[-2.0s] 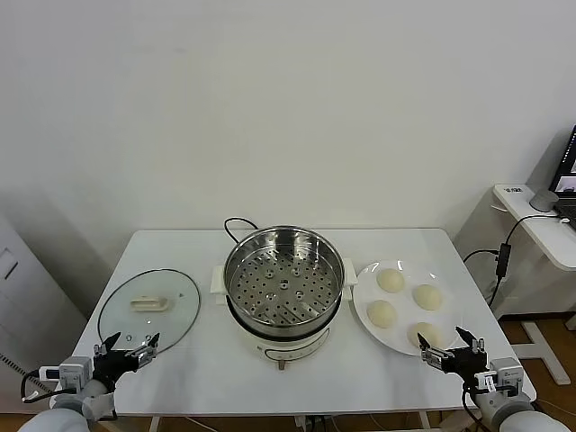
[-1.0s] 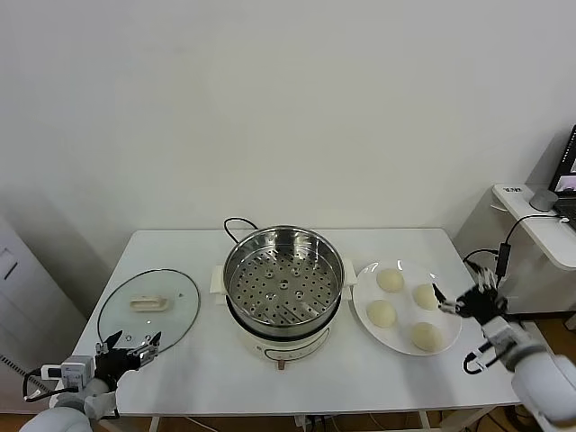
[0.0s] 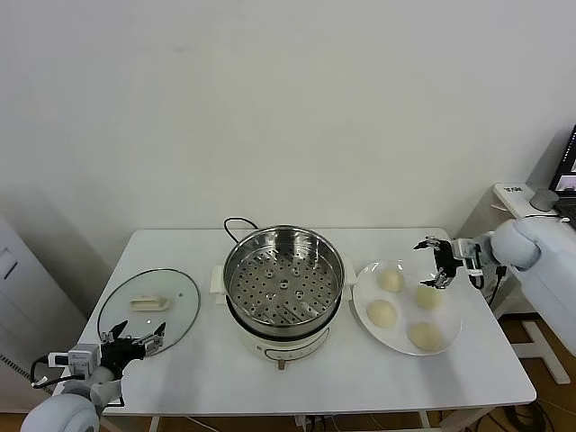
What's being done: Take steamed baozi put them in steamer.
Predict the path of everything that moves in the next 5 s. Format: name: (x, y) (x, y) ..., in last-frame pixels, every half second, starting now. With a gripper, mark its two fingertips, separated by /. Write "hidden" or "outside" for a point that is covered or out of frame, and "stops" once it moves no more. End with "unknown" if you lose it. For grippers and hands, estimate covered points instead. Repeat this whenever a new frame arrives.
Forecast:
white baozi: (391, 280) (391, 280) (391, 280) (391, 280) (382, 258) (350, 226) (304, 216) (287, 237) (283, 256) stops
robot's right gripper: (416, 253)/(421, 284) (401, 259)/(410, 288) (390, 266)/(400, 292) (393, 273)/(398, 289) (387, 251)/(393, 265) (335, 206)/(347, 220) (297, 214)/(314, 222) (282, 238)/(299, 242) (278, 257)/(295, 260) (273, 256)/(302, 261) (313, 232)/(346, 246)

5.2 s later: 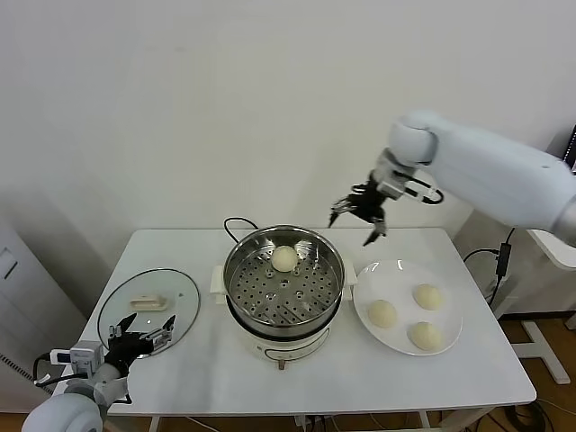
white baozi: (382, 313) (382, 313) (382, 313) (381, 313) (381, 312) (385, 282) (344, 244) (287, 248) (260, 269) (253, 280) (252, 281)
robot's right gripper: (341, 229)/(371, 250) (379, 251)/(399, 281) (378, 279)/(393, 308) (379, 295)/(392, 324) (381, 307)/(388, 322) (389, 275)/(396, 289) (347, 229)/(352, 245) (286, 244)/(287, 259) (265, 265)/(264, 280) (260, 272)/(258, 292) (292, 239)/(294, 271)

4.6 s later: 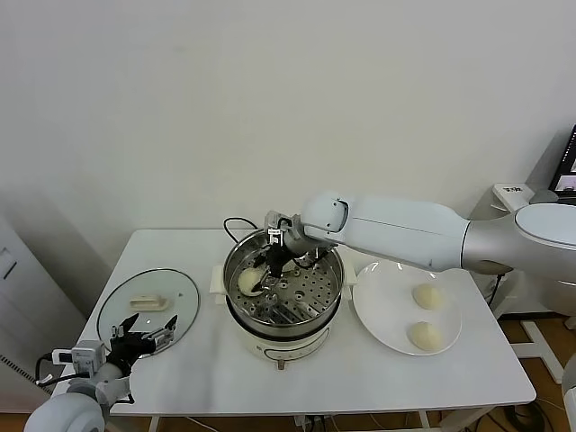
white baozi: (425, 336) (425, 336) (425, 336) (425, 336) (425, 336) (425, 336) (423, 334) (398, 291) (356, 241) (298, 255) (280, 293)
robot's right gripper: (260, 269)/(258, 293) (312, 233)/(315, 266) (403, 252)/(417, 286) (427, 284)/(447, 317) (425, 307)/(445, 338) (421, 320)/(438, 348) (421, 328)/(431, 345) (408, 281)/(418, 296) (351, 230)/(364, 244) (285, 255)/(304, 262) (273, 295)/(293, 295)

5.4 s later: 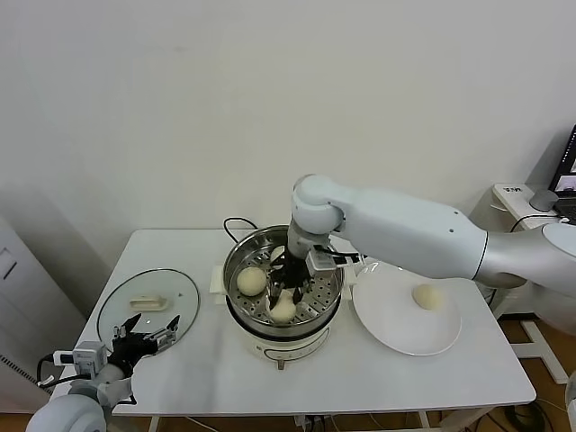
white baozi: (428, 296) (428, 296) (428, 296) (428, 296) (428, 296) (428, 296) (428, 296) (428, 295) (428, 294) (405, 266) (371, 237)
robot's right gripper: (275, 311)/(294, 309) (270, 313)/(304, 311) (296, 251)/(331, 257) (378, 222)/(405, 246) (428, 245)/(451, 273) (433, 266)/(452, 294) (426, 277)/(442, 304) (422, 284)/(436, 309) (428, 290)/(436, 305) (419, 253)/(426, 268) (374, 228)/(380, 245)

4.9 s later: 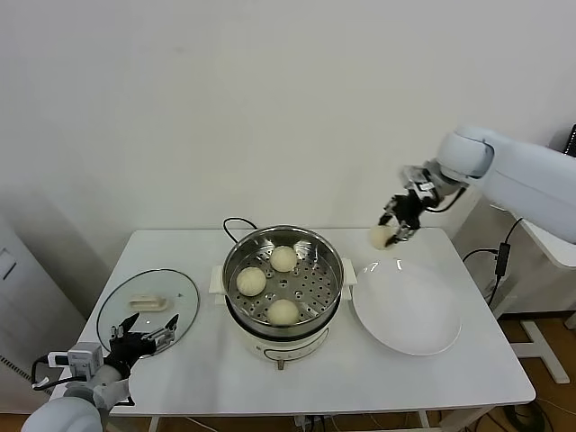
white baozi: (382, 237) (339, 246) (318, 266) (313, 278) stops
robot's left gripper: (138, 317)/(175, 317) (138, 316)/(175, 316) (136, 316)/(173, 316) (136, 316)/(173, 316) (135, 316)/(172, 315) (133, 312)/(170, 312) (124, 310)/(162, 312) (105, 303)/(143, 316) (116, 307)/(139, 328) (124, 307)/(135, 327) (130, 295)/(138, 315)
robot's right gripper: (385, 231)/(391, 247) (340, 238)/(345, 256) (321, 258)/(324, 275) (318, 272)/(320, 290) (314, 254)/(316, 286) (330, 213)/(319, 243) (374, 179)/(347, 197) (435, 215)/(402, 221) (450, 247)/(417, 249) (449, 261)/(415, 263) (447, 266)/(414, 268)

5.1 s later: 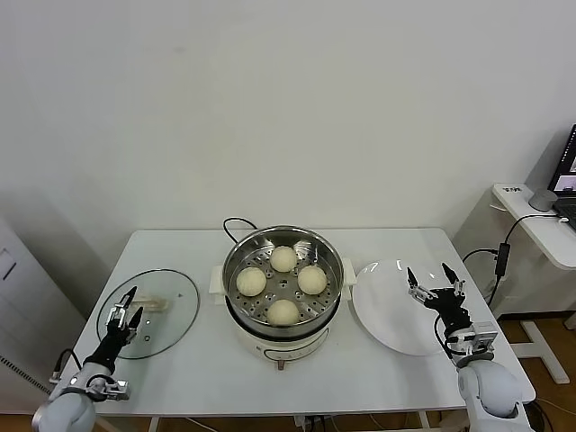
glass lid with cream handle: (148, 313) (147, 313) (142, 310) (131, 295) (142, 271) (180, 252) (223, 257) (249, 262) (271, 267) (278, 272) (284, 276)
robot's left gripper: (132, 292)/(140, 312) (139, 278)/(146, 297) (141, 285)/(144, 293) (130, 279)/(130, 281) (127, 250)/(128, 252) (169, 226)/(170, 228) (214, 228)/(215, 229) (248, 232)/(248, 234) (269, 238)/(269, 240) (282, 243)/(282, 245) (284, 248)/(284, 249)
robot's right gripper: (447, 266)/(414, 268) (450, 267)/(417, 269) (452, 261)/(418, 263) (453, 259)/(419, 261) (458, 256)/(423, 258) (460, 256)/(426, 257) stops

